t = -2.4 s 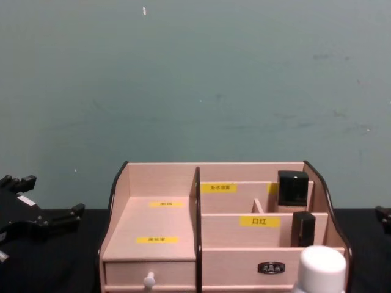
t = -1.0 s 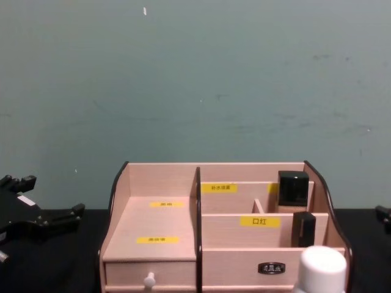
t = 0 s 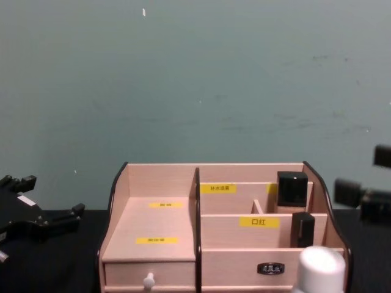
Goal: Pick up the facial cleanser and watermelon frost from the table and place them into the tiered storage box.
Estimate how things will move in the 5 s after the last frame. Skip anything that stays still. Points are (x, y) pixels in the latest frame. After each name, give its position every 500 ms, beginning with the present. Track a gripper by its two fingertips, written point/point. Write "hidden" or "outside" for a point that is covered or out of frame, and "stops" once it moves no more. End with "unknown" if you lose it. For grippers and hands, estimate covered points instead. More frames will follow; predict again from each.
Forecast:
white spray bottle: (312, 292) (312, 292) (312, 292) (312, 292) (312, 292) (314, 292) (317, 292) (296, 206) (265, 160) (246, 152) (236, 153)
robot's right gripper: (337, 190)/(376, 155) (304, 248)/(341, 208) (298, 285)/(334, 244) outside/(324, 278) outside/(320, 289) outside outside/(315, 285) (273, 192)/(296, 176) (240, 145)/(265, 135) (226, 141)/(250, 132) (216, 142)/(240, 134)

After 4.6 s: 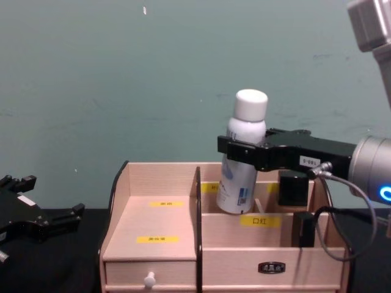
white spray bottle: (243, 152) (237, 153) (237, 158) (234, 167) (234, 179) (236, 191) stops
robot's right gripper: (223, 142)/(247, 134) (216, 142)/(240, 134) (221, 148)/(244, 140) (215, 162)/(238, 154) (211, 163)/(242, 151) (214, 137)/(252, 123) (216, 126)/(257, 107) (200, 268)/(233, 222) outside outside outside

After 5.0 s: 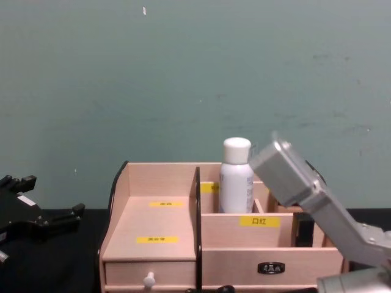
robot's right gripper: outside outside outside outside outside outside outside (124, 269)/(150, 235) (123, 189)/(157, 166) stops

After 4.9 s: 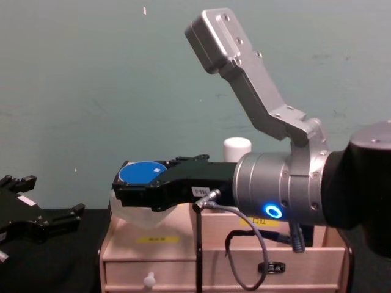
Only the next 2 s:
cream jar with blue lid: (142, 195) (144, 205) (146, 216) stops
robot's right gripper: (120, 188)/(155, 168) (128, 200)/(161, 181) (124, 208)/(157, 187) (120, 199)/(166, 172) (165, 130)/(214, 109)

